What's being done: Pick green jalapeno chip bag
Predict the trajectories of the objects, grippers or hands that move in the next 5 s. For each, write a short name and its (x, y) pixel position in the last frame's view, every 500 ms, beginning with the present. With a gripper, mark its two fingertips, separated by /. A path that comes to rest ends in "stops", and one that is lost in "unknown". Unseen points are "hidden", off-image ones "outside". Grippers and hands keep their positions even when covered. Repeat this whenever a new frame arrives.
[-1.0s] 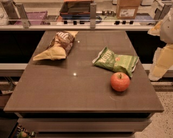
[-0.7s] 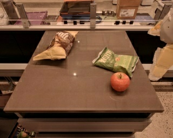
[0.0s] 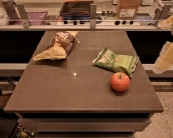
robot gripper with yellow fingers: (155, 72)/(158, 26) (153, 66)/(161, 24) (148, 64)/(157, 26) (144, 67)/(151, 32) (140, 71)/(146, 39) (134, 73)/(140, 42) (128, 74)/(134, 44) (124, 75)/(131, 47) (123, 76)/(129, 50) (120, 73)/(125, 55) (119, 70)/(124, 58)

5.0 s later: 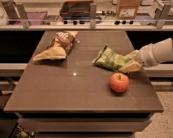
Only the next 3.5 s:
green jalapeno chip bag: (114, 60) (114, 59) (114, 58) (114, 58) (114, 58) (113, 55) (111, 42) (110, 32)
robot gripper with yellow fingers: (119, 70)/(124, 58) (119, 67)/(122, 58) (119, 67)/(122, 58) (119, 67)/(122, 58) (119, 67)/(122, 58) (120, 62)/(123, 54) (120, 48)/(123, 39) (119, 39)/(123, 29)

